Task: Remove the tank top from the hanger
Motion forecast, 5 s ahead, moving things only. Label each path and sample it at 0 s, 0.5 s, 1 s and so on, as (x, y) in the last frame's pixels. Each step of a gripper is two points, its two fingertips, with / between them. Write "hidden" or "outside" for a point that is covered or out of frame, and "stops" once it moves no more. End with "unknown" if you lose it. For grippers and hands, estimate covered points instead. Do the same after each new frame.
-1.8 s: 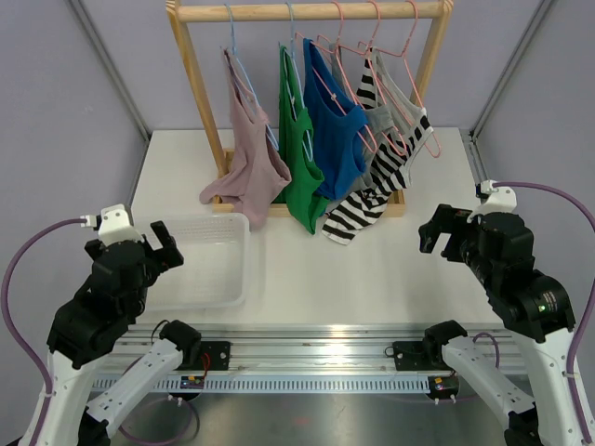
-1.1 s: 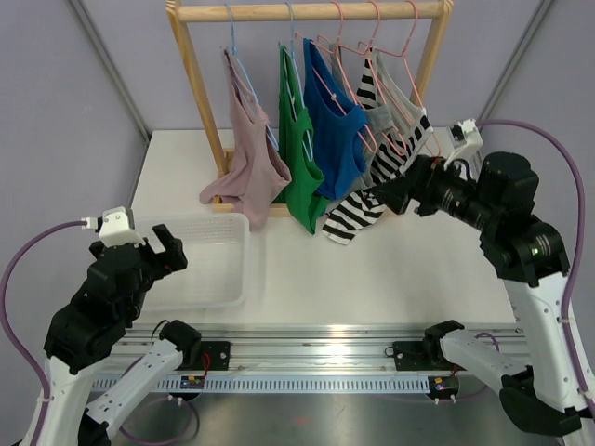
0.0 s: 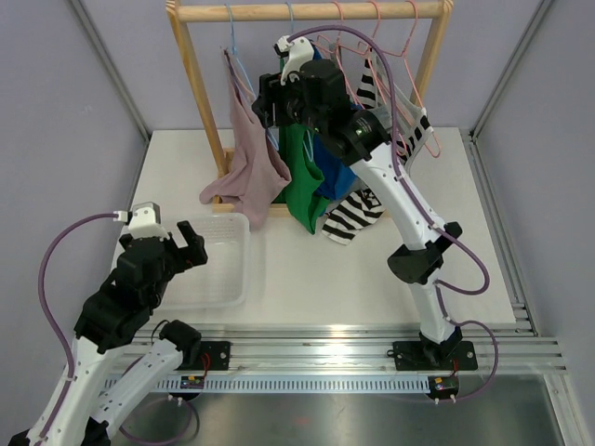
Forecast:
pink tank top: (249, 165) (249, 165) (252, 164) (253, 153) (266, 156) (307, 195) (357, 266) (364, 275) (365, 276) (356, 267) (351, 282)
light blue wire hanger: (249, 85) (249, 85) (251, 84) (256, 77) (274, 86) (326, 138) (386, 219) (405, 239) (407, 242) (401, 252) (364, 226)
robot's left gripper: (165, 246)/(201, 238) (165, 246)/(201, 238) (166, 246)/(202, 238) (165, 246)/(201, 238) (163, 247)/(199, 238) (172, 238)/(207, 234) (254, 187)/(284, 194) (316, 189)/(350, 205) (342, 195)/(349, 198) (294, 184)/(295, 184) (283, 206)/(283, 206)
robot's right gripper: (254, 107)/(275, 99) (246, 87)/(262, 80) (251, 85)/(252, 85) (253, 74)/(253, 74) (274, 78)/(274, 78) (337, 131)/(337, 131) (399, 228)/(399, 228) (419, 248)/(419, 248) (417, 252)/(417, 252) (412, 263)/(412, 263) (402, 264)/(402, 264)

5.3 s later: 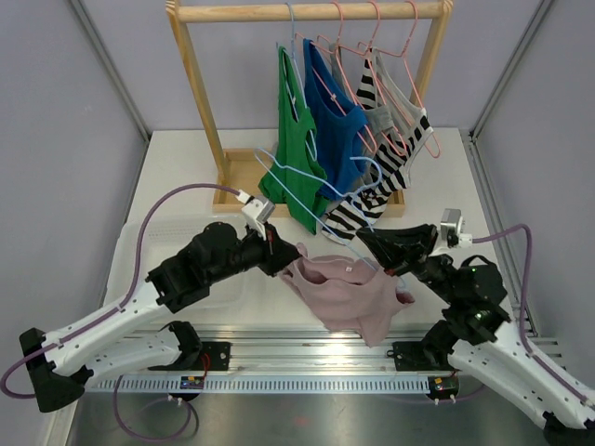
pink tank top: (349, 294) (347, 289) (346, 284) (342, 285) (337, 288) stops
light blue wire hanger: (337, 206) (319, 166) (298, 151) (286, 128) (281, 113) (274, 104) (269, 84) stops
robot's left gripper: (301, 250)/(302, 251) (292, 267)/(293, 267) (292, 277)/(293, 278) (293, 278)/(295, 280) (262, 264)/(292, 277) (219, 258)/(253, 266) (216, 259)/(249, 267) (223, 258)/(257, 267) (254, 251)/(287, 263) (269, 254)/(302, 267) (307, 269)/(337, 284)
robot's right gripper: (358, 228)/(358, 228) (346, 202)/(346, 202) (344, 166)/(344, 166) (306, 177)/(306, 177) (301, 126)/(301, 126) (269, 107)/(269, 107) (270, 77)/(270, 77) (250, 95)/(282, 87) (331, 113)/(373, 99) (359, 209)/(395, 198) (417, 240)/(448, 231)

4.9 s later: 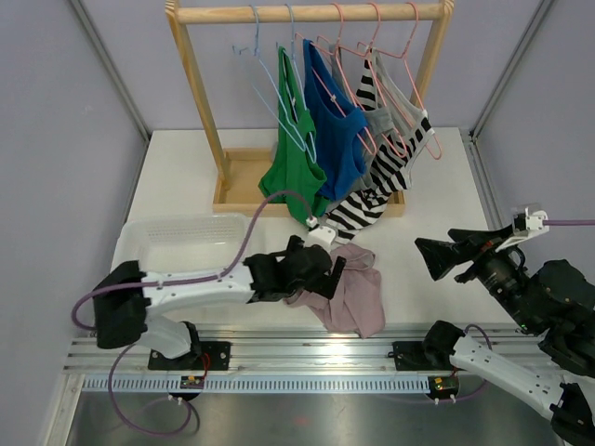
pink tank top: (337, 288) (341, 293) (287, 275) (217, 245) (162, 233) (207, 269) stops
green tank top: (296, 158) (296, 158) (296, 158) (296, 158) (296, 158) (296, 158) (296, 157) (297, 156) (295, 152) (295, 146) (310, 154)
light blue wire hanger: (297, 89) (297, 89) (297, 89) (297, 89) (297, 89) (297, 89) (298, 89) (300, 89) (300, 88) (301, 84) (329, 107)
robot's left gripper: (305, 266)/(335, 280) (328, 289)/(328, 289) (276, 253)/(277, 253) (182, 214)/(183, 214) (144, 215)/(145, 214) (151, 240)/(193, 231) (150, 245)/(189, 236) (165, 241)/(204, 236) (178, 240)/(218, 239) stops
robot's right gripper: (417, 237)/(448, 229) (416, 249)/(447, 239) (405, 246)/(437, 235) (393, 238)/(426, 227) (380, 228)/(413, 217) (341, 182)/(378, 173) (312, 111)/(343, 107) (302, 98)/(315, 96) (300, 89)/(300, 89) (302, 77)/(302, 77) (331, 89)/(331, 89)

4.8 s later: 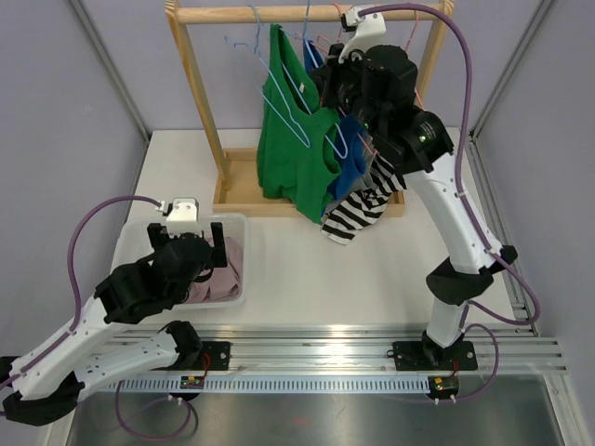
green tank top: (297, 138) (326, 174) (354, 226) (361, 273) (353, 269) (350, 277) (351, 292) (349, 304) (344, 304) stops
light blue wire hanger: (271, 82) (269, 83) (266, 84) (267, 85) (263, 85) (261, 85) (260, 84) (259, 84) (259, 82) (259, 82) (253, 84)
light blue wire hanger: (311, 80) (349, 138) (376, 203) (390, 238) (390, 250) (380, 229) (363, 189) (350, 151) (341, 132) (321, 93) (278, 84)
robot's left gripper: (181, 240)/(220, 240) (186, 230)/(225, 231) (270, 199)/(306, 213) (313, 193)/(339, 207) (303, 190)/(303, 190) (264, 194)/(264, 194) (299, 244)/(299, 244) (308, 273)/(308, 273) (272, 262)/(303, 278) (232, 262)/(264, 276) (224, 262)/(256, 276)
robot's right gripper: (315, 72)/(315, 72) (352, 130)/(352, 130) (395, 213)/(395, 213) (401, 243)/(401, 243) (402, 247)/(402, 247) (401, 273)/(401, 273) (374, 235)/(374, 235) (371, 179)/(371, 179) (354, 142)/(354, 142) (323, 88)/(323, 88) (278, 88)/(278, 88)

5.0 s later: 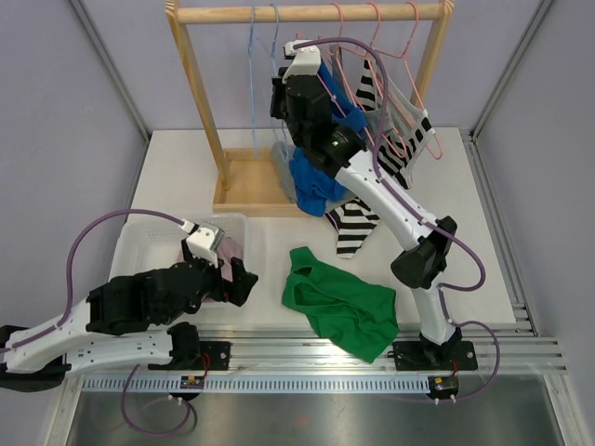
green tank top: (343, 304) (343, 304) (343, 304) (343, 304) (348, 306) (321, 298) (221, 259) (175, 264) (173, 272) stops
light blue wire hanger: (253, 84) (246, 84) (231, 82) (234, 80) (235, 82) (235, 84) (237, 84) (244, 84) stops
light blue wire hanger: (278, 84) (259, 84) (263, 85) (252, 82) (251, 83) (253, 84) (254, 85) (260, 85) stops
robot's left gripper: (224, 262)/(256, 276) (225, 262)/(259, 275) (238, 260)/(272, 273) (301, 268)/(332, 285) (321, 293)/(345, 310) (313, 284)/(314, 285) (216, 225)/(217, 225) (145, 258)/(169, 245) (176, 240)/(209, 232) (196, 236)/(227, 237) (200, 235)/(230, 238)
robot's right gripper: (278, 88)/(278, 88) (258, 90)/(258, 90) (257, 99)/(278, 95) (348, 126)/(390, 113) (375, 214)/(408, 194) (383, 226)/(413, 203) (383, 225)/(413, 202) (356, 198)/(390, 182) (349, 118)/(389, 113) (335, 93)/(359, 88) (334, 96)/(334, 96)

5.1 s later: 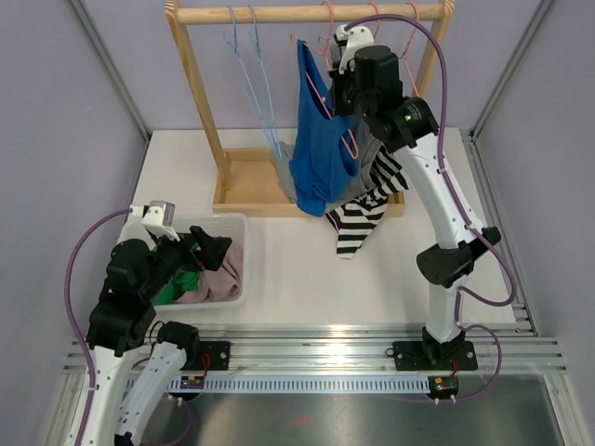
blue tank top: (322, 141) (326, 132) (342, 191) (358, 257) (350, 267) (338, 265) (334, 270) (331, 283) (328, 283) stops
pink wire hanger: (327, 85) (343, 79) (363, 161) (380, 228) (367, 241) (362, 248) (359, 231) (352, 171) (344, 140) (319, 111) (286, 84)
robot's left gripper: (200, 235)/(230, 238) (202, 235)/(232, 240) (211, 225)/(239, 235) (262, 210)/(288, 227) (296, 213)/(307, 218) (263, 206)/(263, 207) (271, 225)/(271, 225) (297, 262)/(305, 269) (237, 243)/(269, 253) (199, 247)/(235, 254) (200, 246)/(236, 253)
robot's right gripper: (332, 94)/(332, 94) (348, 89)/(348, 89) (381, 182)/(381, 182) (386, 253)/(386, 253) (371, 256)/(371, 256) (373, 268)/(373, 268) (373, 252)/(373, 252) (372, 193)/(372, 193) (359, 154)/(359, 154) (317, 95)/(317, 95) (285, 96)/(285, 96)

